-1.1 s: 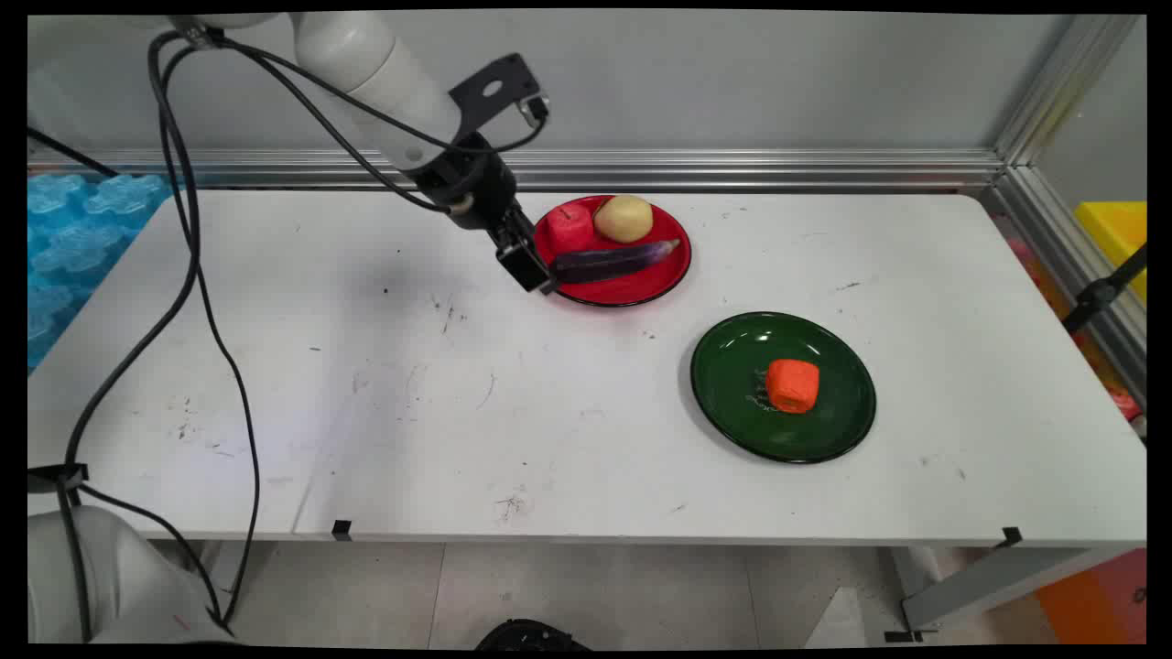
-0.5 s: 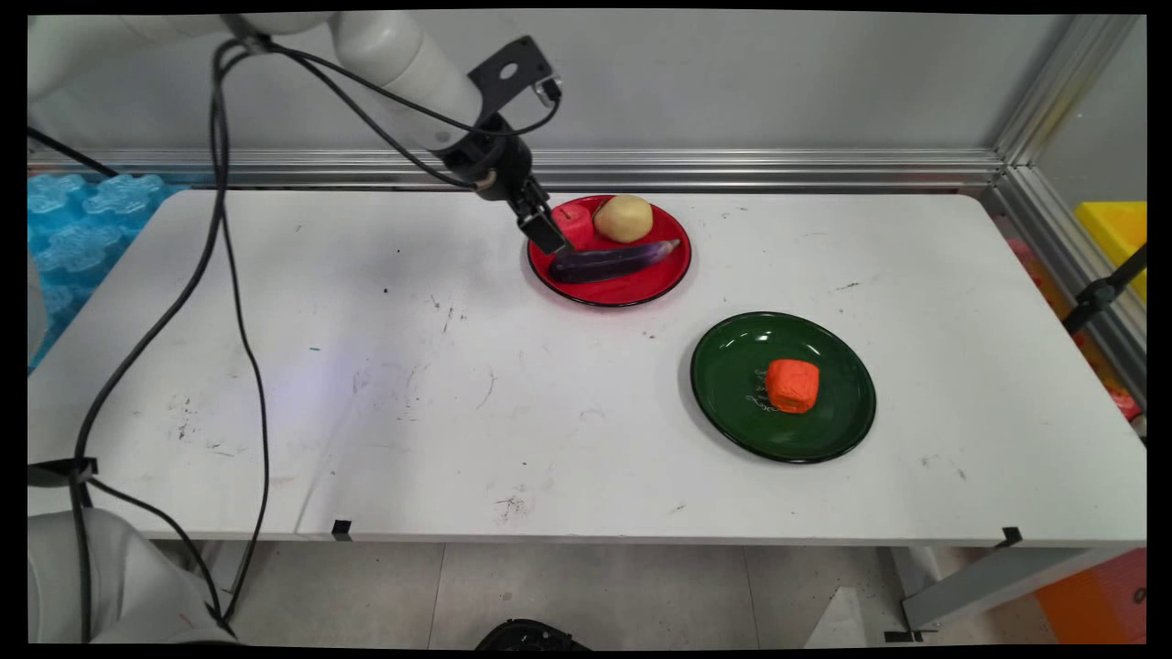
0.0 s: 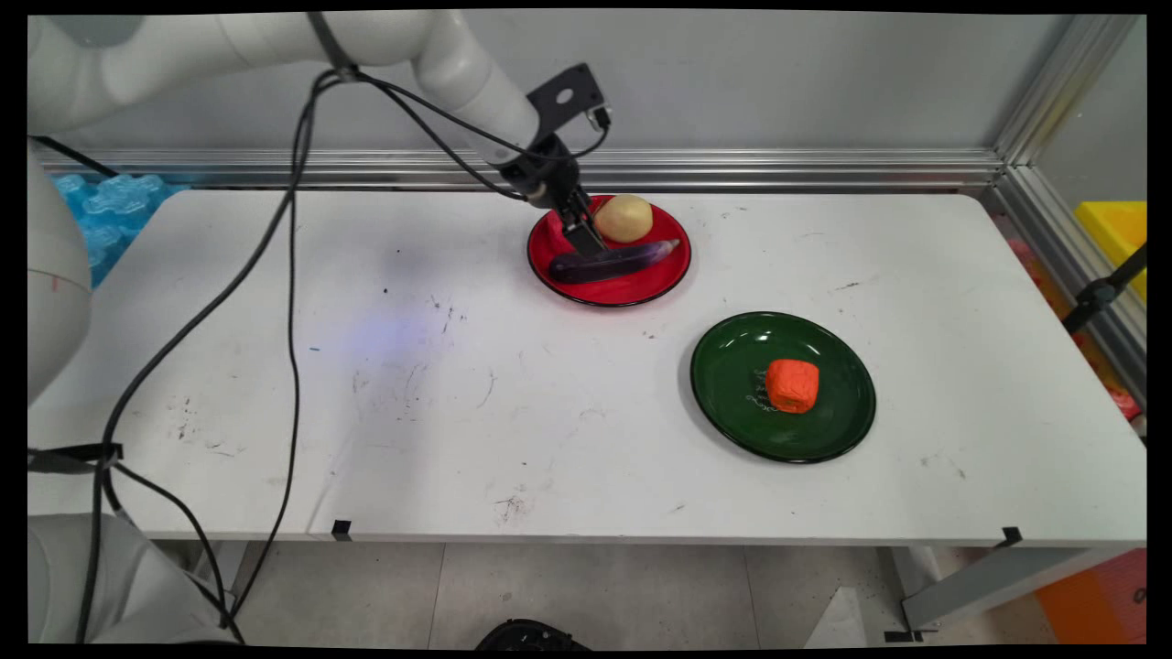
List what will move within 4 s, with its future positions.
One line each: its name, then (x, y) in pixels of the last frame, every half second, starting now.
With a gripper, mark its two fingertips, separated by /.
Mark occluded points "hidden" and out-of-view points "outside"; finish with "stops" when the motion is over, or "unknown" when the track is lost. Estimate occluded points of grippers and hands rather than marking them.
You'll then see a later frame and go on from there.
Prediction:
purple eggplant: (610, 262) (609, 262) (609, 262) (609, 256) (601, 240) (593, 228) (592, 268) (593, 323) (589, 360)
robot gripper: (593, 256)/(601, 236) (613, 274)/(611, 243) (619, 277)/(615, 247) (613, 266)/(612, 246) (606, 249)/(606, 230) (599, 237)/(601, 218) (597, 277)/(601, 257) (595, 337)/(602, 316) (591, 375)/(598, 353)

